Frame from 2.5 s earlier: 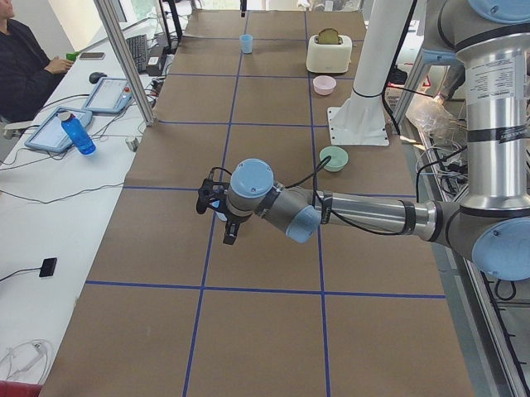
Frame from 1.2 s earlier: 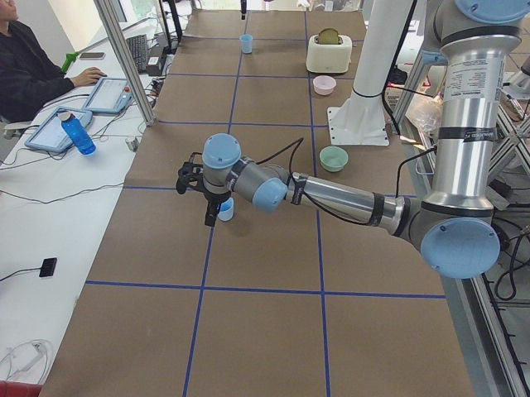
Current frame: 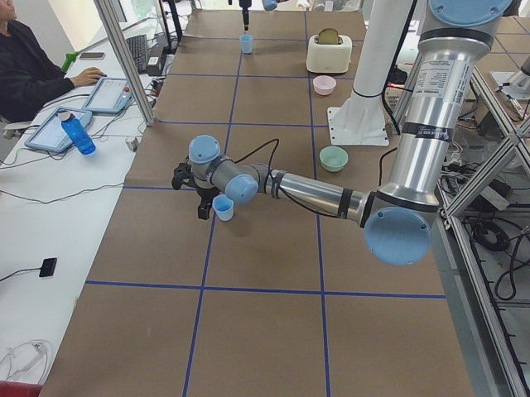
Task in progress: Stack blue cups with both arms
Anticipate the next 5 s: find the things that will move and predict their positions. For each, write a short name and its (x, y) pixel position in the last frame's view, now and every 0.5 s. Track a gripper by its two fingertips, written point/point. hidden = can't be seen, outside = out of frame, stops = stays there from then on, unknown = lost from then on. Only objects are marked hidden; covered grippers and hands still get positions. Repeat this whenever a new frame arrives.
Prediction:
robot's left gripper: (206, 218)/(214, 196) (207, 220)/(215, 200) (208, 219)/(216, 200) (208, 224)/(216, 204) (210, 223)/(218, 203) stops

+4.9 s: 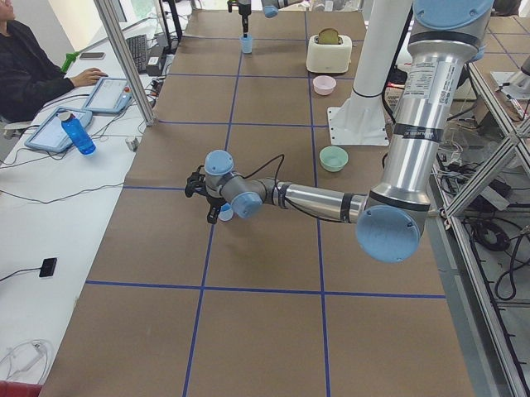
light blue cup: (224, 208) (223, 208) (223, 206) (225, 200) (228, 190) (237, 163) (246, 136) (255, 113) (258, 115) (261, 117) (264, 118)
light blue cup: (246, 44) (246, 44) (245, 44) (242, 44) (240, 44) (237, 48) (234, 52) (232, 55) stops
robot's left gripper: (214, 221)/(220, 206) (215, 219)/(218, 210) (217, 214)/(217, 214) (218, 209)/(218, 209) (222, 187)/(222, 187) (228, 149)/(228, 148) (247, 123)/(247, 122) (257, 115)/(257, 115) (261, 119)/(261, 118) stops
robot's right gripper: (243, 38)/(242, 33) (243, 37)/(243, 36) (243, 37)/(243, 36) (240, 36)/(240, 36) (236, 36)/(236, 36) (230, 37)/(230, 37) (231, 42)/(231, 42) (233, 49)/(233, 49) stops

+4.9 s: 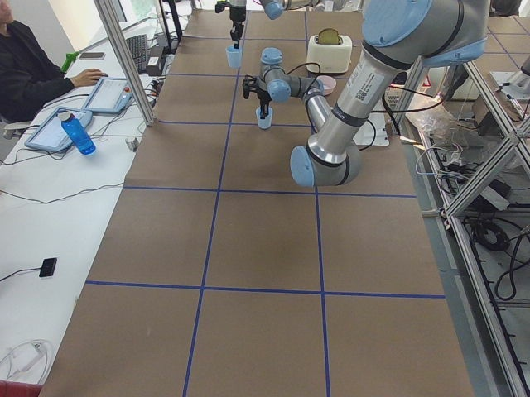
light blue cup: (234, 56) (243, 69) (252, 81) (260, 92) (264, 98) (265, 99) (265, 100) stops
robot's left gripper: (262, 119)/(261, 116) (258, 115)/(258, 100) (231, 128)/(236, 111) (206, 154)/(216, 135) (202, 171)/(213, 151) (204, 176)/(215, 155) (204, 176)/(215, 155) (205, 185)/(216, 164) (201, 200)/(213, 179) (199, 212)/(213, 191) (200, 216)/(214, 195)
robot's right gripper: (235, 49)/(235, 49) (239, 54)/(239, 54) (249, 72)/(249, 71) (261, 85)/(261, 85) (266, 91)/(266, 91) (266, 92)/(266, 91) stops

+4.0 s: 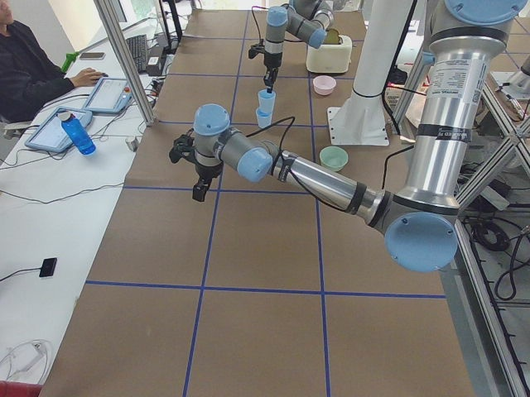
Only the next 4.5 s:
light blue cup: (267, 102) (266, 103) (265, 104) (264, 105) (264, 110) (264, 114) stops
robot's left gripper: (201, 199)/(213, 178) (199, 212)/(213, 190) (200, 216)/(214, 194) (201, 217)/(215, 195) (201, 217)/(215, 195) (203, 221)/(217, 199) (207, 230)/(220, 207) (210, 238)/(222, 214) (212, 243)/(223, 217) (212, 246)/(223, 220)
robot's right gripper: (268, 93)/(268, 93) (267, 94)/(267, 94) (266, 96)/(266, 95) (265, 96)/(265, 95) (260, 96)/(264, 90) (243, 71)/(246, 63) (235, 36)/(235, 28) (233, 22)/(232, 14) (232, 15)/(231, 8) (232, 10)/(232, 4)

